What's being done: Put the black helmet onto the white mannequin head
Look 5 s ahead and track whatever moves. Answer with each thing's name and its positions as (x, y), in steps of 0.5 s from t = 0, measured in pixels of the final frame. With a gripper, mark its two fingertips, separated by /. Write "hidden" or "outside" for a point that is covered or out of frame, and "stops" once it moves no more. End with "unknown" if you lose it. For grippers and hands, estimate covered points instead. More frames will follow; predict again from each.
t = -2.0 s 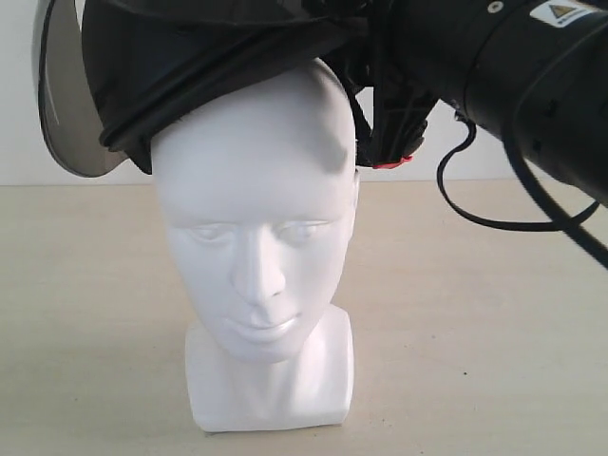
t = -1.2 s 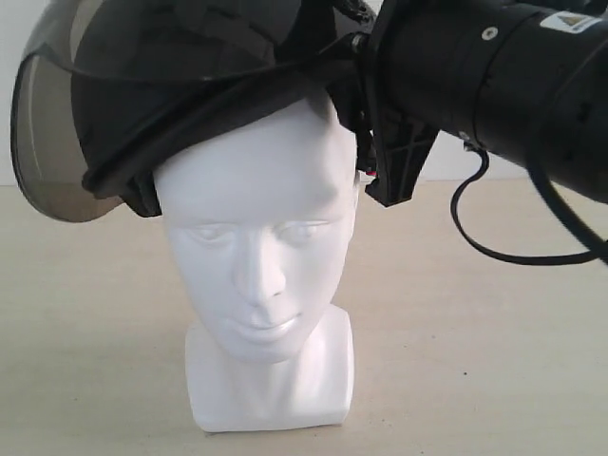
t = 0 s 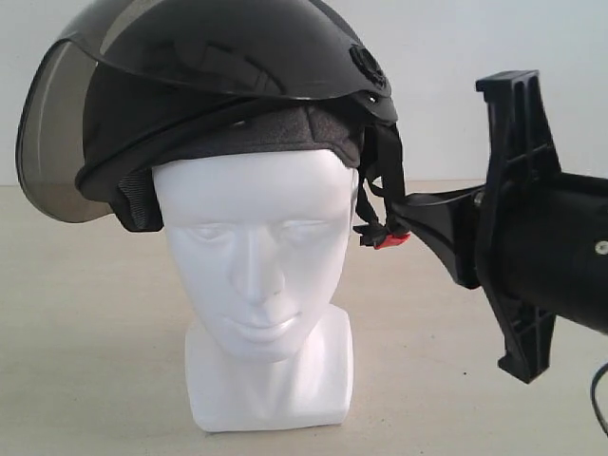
right gripper: (395, 211)/(397, 200) (508, 198)/(513, 188) (483, 233)/(490, 207) (474, 256)/(480, 233) (530, 237)/(535, 219) (576, 204)/(583, 187) (550, 195)/(558, 174) (492, 255)/(501, 234) (469, 228)/(482, 202) (562, 85)/(572, 54) (492, 282)/(482, 259)

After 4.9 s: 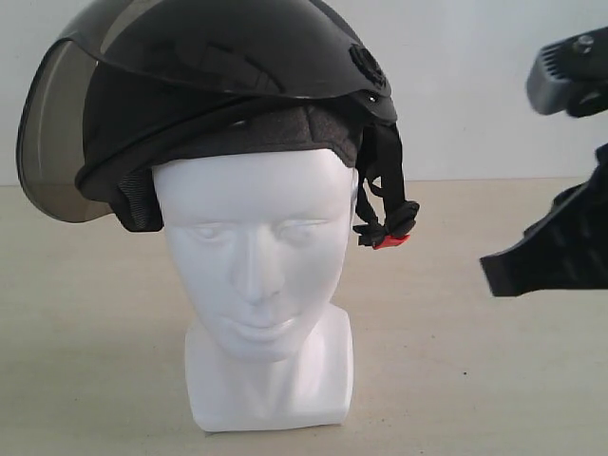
right gripper: (493, 288)/(484, 264) (485, 260)/(477, 239) (465, 224)/(460, 206) (432, 215)/(428, 196) (399, 207)/(396, 186) (376, 194)/(374, 178) (386, 216)/(384, 202) (393, 234)/(390, 218) (391, 248)/(389, 232) (373, 264)/(374, 247) (528, 90)/(527, 66)

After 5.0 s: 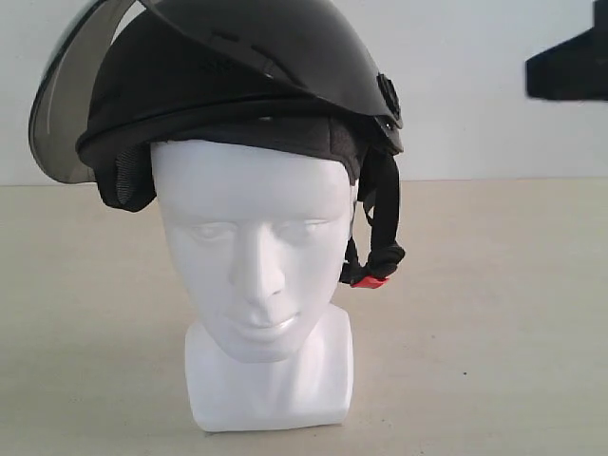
left gripper: outside outside outside outside outside outside outside outside outside (53, 74)/(55, 66) (103, 71)/(105, 63)
right gripper: (528, 90)/(527, 66) outside outside outside outside outside outside outside (457, 31)/(451, 9) outside outside

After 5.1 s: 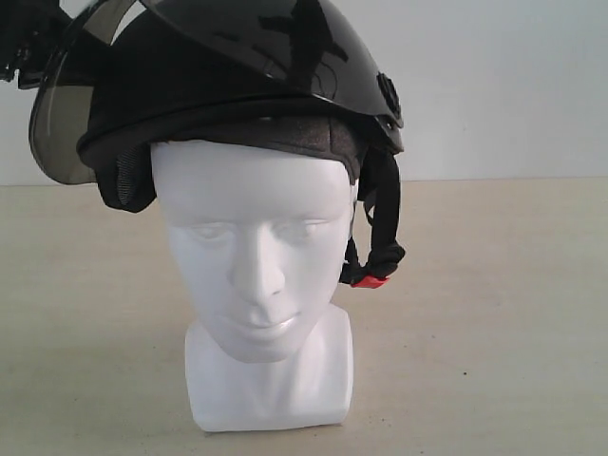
black helmet with visor: (220, 98) (237, 96) (244, 96) (244, 96) (244, 96) (244, 96) (241, 98) (237, 100) (233, 102) (231, 104) (229, 106)
left gripper: (116, 70)/(118, 63) (107, 26)/(108, 17) (127, 22)/(127, 13) (127, 22)/(127, 13) (128, 23)/(128, 14) (128, 23)/(128, 14) (126, 21)/(126, 13) (124, 20)/(124, 11) (122, 18)/(122, 9) (113, 17)/(113, 8) (105, 16)/(105, 7)
right gripper: outside outside outside outside (404, 0)/(403, 0) (367, 9)/(365, 0) (358, 16)/(356, 4) (359, 21)/(357, 8) (360, 27)/(358, 12) (358, 32)/(356, 16) (357, 37)/(354, 19)

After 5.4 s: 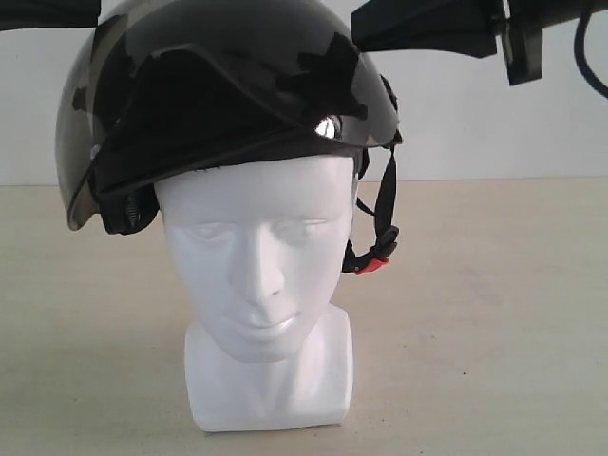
black helmet with visor: (227, 108) (231, 108) (234, 107) (233, 108) (231, 109) (228, 114) (226, 119) (233, 125) (236, 130) (237, 132) (231, 138)
left gripper: (98, 15)/(99, 7) (100, 20)/(101, 11) (101, 23)/(103, 14) (100, 23)/(102, 14) (98, 24)/(99, 15) (91, 33)/(94, 20) (85, 41)/(88, 26) (86, 81)/(88, 66) (85, 106)/(88, 90) (84, 114)/(86, 98) (64, 124)/(67, 107)
right gripper: (355, 41)/(352, 22) (382, 30)/(382, 14) (394, 3)/(394, 0) (359, 4)/(358, 2) (343, 26)/(341, 12) (354, 49)/(352, 34) (365, 72)/(364, 56) (369, 75)/(368, 57) (371, 80)/(370, 61) (371, 85)/(371, 66) (378, 102)/(376, 81)

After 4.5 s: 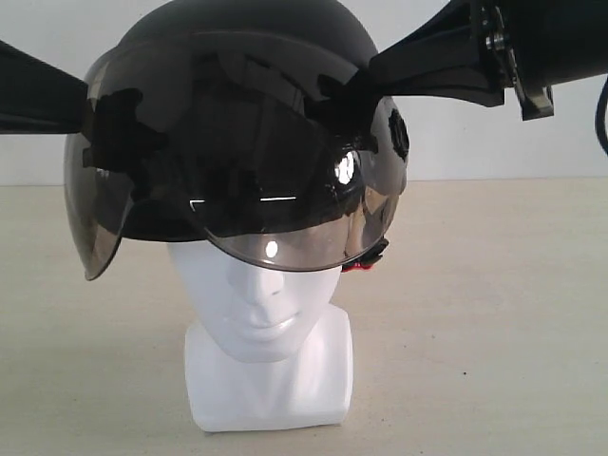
black helmet with visor: (237, 132) (231, 138) (231, 138) (232, 138) (238, 140) (240, 147) (241, 153) (242, 159) (241, 166) (240, 172) (240, 175)
left gripper: (84, 114)/(86, 98) (64, 124)/(67, 107) (34, 4)/(37, 0) (110, 30)/(112, 16) (113, 68)/(116, 56) (111, 75)/(115, 63) (109, 83)/(113, 70) (105, 104)/(110, 91) (100, 134)/(105, 121) (94, 165)/(100, 152) (83, 162)/(88, 147)
right gripper: (371, 85)/(371, 66) (378, 102)/(376, 81) (385, 55)/(383, 35) (333, 3)/(331, 0) (273, 16)/(270, 5) (274, 47)/(272, 32) (275, 79)/(273, 59) (272, 111)/(270, 89) (267, 144)/(263, 122) (261, 178)/(256, 155) (348, 165)/(342, 144)

